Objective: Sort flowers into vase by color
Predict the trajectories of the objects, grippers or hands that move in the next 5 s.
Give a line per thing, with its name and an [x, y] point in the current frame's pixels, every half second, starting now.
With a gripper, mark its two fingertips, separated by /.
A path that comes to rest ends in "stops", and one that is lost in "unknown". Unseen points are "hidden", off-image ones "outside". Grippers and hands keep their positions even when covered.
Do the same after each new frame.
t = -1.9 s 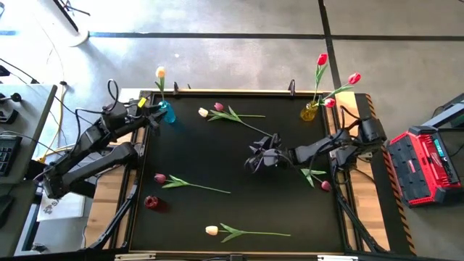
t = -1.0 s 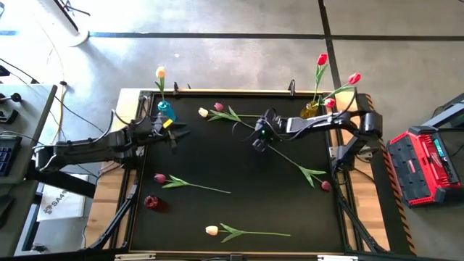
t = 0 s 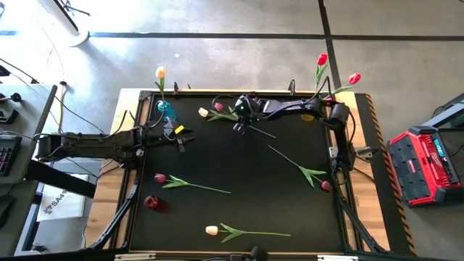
cream tulip: [233, 120] [222, 137] [215, 149] [215, 149] [215, 149] [215, 148] [214, 133] [212, 126] [211, 134] [209, 141] [209, 140]
dark pink tulip: [237, 113] [235, 134] stops
left gripper: [194, 130]/[196, 138] [194, 130]/[196, 138] [194, 130]/[196, 138] [194, 130]/[196, 138] [194, 130]/[196, 138] [194, 132]/[196, 138] [191, 130]/[194, 137] [195, 129]/[196, 137] [200, 132]/[200, 142] [208, 137]/[207, 147] [213, 139]/[213, 146]
right gripper: [240, 128]/[243, 118] [239, 138]/[240, 134] [239, 140]/[241, 132] [228, 156]/[232, 146] [222, 162]/[226, 153] [222, 158]/[223, 155] [219, 141]/[221, 138] [218, 132]/[219, 129] [217, 138]/[217, 136] [215, 143]/[215, 141] [215, 143]/[215, 140]

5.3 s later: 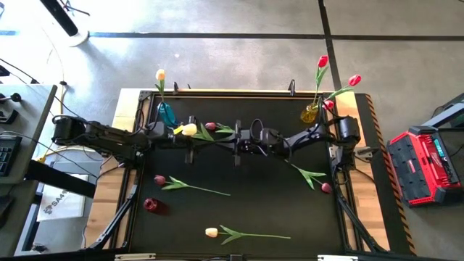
cream tulip: [210, 141] [196, 125] [179, 113] [163, 101] [152, 91] [154, 90] [158, 100] stops
left gripper: [214, 142]/[214, 144] [196, 123]/[197, 125] [180, 112]/[181, 115] [164, 102]/[165, 104] [152, 92]/[154, 94] [156, 93]/[157, 95] [158, 99]/[160, 101] [151, 100]/[152, 106] [144, 102]/[145, 112] [133, 116]/[136, 124] [136, 116]/[138, 124]
right gripper: [215, 144]/[215, 140] [221, 148]/[224, 142] [226, 156]/[228, 149] [230, 163]/[231, 156] [233, 170]/[234, 162] [233, 170]/[234, 162] [233, 171]/[234, 163] [225, 184]/[226, 175] [216, 197]/[218, 187] [232, 226]/[234, 215] [243, 235]/[244, 227]

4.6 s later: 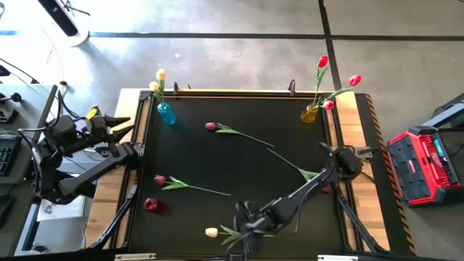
cream tulip: [244, 233] [244, 232] [242, 231] [227, 210] [208, 182] [186, 154] [175, 138] [175, 130] [174, 129] [174, 126] [172, 122]
left gripper: [131, 118]/[135, 126] [137, 116]/[139, 124] [137, 115]/[140, 123] [138, 118]/[141, 126] [143, 122]/[145, 129] [154, 127]/[154, 135] [157, 127]/[157, 135] [159, 120]/[159, 129] [166, 123]/[165, 132] [175, 124]/[174, 130] [176, 121]/[175, 125]
right gripper: [236, 231]/[238, 220] [244, 236]/[245, 228] [243, 234]/[243, 230] [230, 212]/[230, 209] [212, 185]/[213, 182] [189, 157]/[190, 155] [177, 141]/[178, 138] [176, 131]/[176, 129] [176, 131]/[176, 129] [177, 129]/[178, 127] [180, 136]/[182, 131]

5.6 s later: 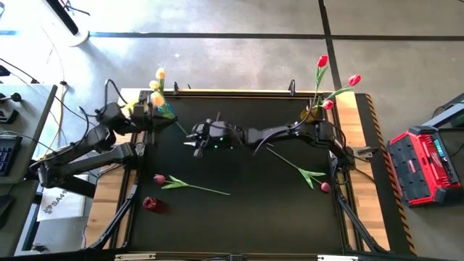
cream tulip: [170, 116] [161, 99] [152, 81] [138, 67] [138, 70] [143, 71] [145, 73] [147, 75] [149, 77] [154, 85] [157, 91]
left gripper: [176, 118]/[176, 120] [166, 101]/[167, 103] [157, 84]/[157, 86] [144, 67]/[144, 69] [140, 73]/[141, 75] [146, 73]/[148, 75] [148, 75]/[150, 77] [150, 78]/[151, 80] [152, 80]/[153, 83] [141, 78]/[148, 82] [139, 85]/[148, 91]
right gripper: [183, 144]/[186, 136] [191, 156]/[198, 154] [199, 167]/[209, 172] [199, 166]/[209, 170] [199, 166]/[210, 171] [200, 168]/[211, 173] [201, 168]/[211, 173] [201, 169]/[212, 173] [202, 169]/[212, 173] [203, 169]/[214, 173] [210, 163]/[219, 162]

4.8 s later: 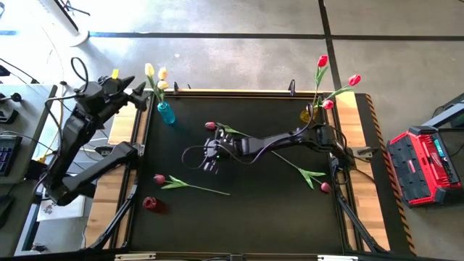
dark pink tulip: [236, 133] [237, 132] [237, 132] [236, 131] [236, 131] [236, 132] [236, 133] [236, 136] [235, 141] [234, 146] [232, 154]
left gripper: [135, 76]/[146, 82] [146, 97]/[153, 105] [154, 115]/[157, 124] [154, 116]/[157, 126] [154, 118]/[157, 129] [155, 118]/[158, 129] [156, 118]/[159, 129] [167, 121]/[168, 132] [180, 124]/[180, 136] [194, 128]/[192, 139] [205, 137]/[203, 149]
right gripper: [204, 170]/[215, 173] [218, 152]/[225, 147] [228, 137]/[232, 127] [231, 132]/[232, 128] [232, 131]/[233, 128] [232, 131]/[233, 128] [233, 131]/[233, 128] [234, 136]/[234, 133] [234, 142]/[235, 140] [235, 148]/[236, 146] [234, 157]/[234, 154]

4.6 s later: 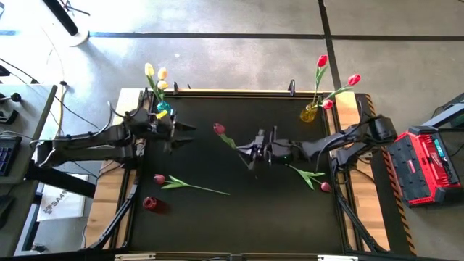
dark pink tulip: [233, 146] [232, 156] [232, 159] [232, 160] [218, 159] [196, 157] [175, 155] [156, 170] [143, 191] [142, 194] [146, 194]
left gripper: [196, 128]/[194, 140] [207, 139]/[205, 151] [217, 148]/[214, 161] [226, 154]/[223, 165] [217, 155]/[214, 163] [196, 154]/[194, 159] [175, 152]/[173, 156] [156, 167]/[154, 170] [142, 189]/[140, 191] [142, 190]/[139, 193] [143, 193]/[137, 198]
right gripper: [236, 149]/[236, 147] [233, 159]/[234, 156] [233, 161]/[233, 159] [233, 163]/[233, 160] [234, 163]/[234, 160] [235, 163]/[236, 160] [237, 163]/[237, 160] [238, 165]/[239, 163] [239, 168]/[240, 166] [237, 169]/[238, 167] [224, 175]/[225, 170]

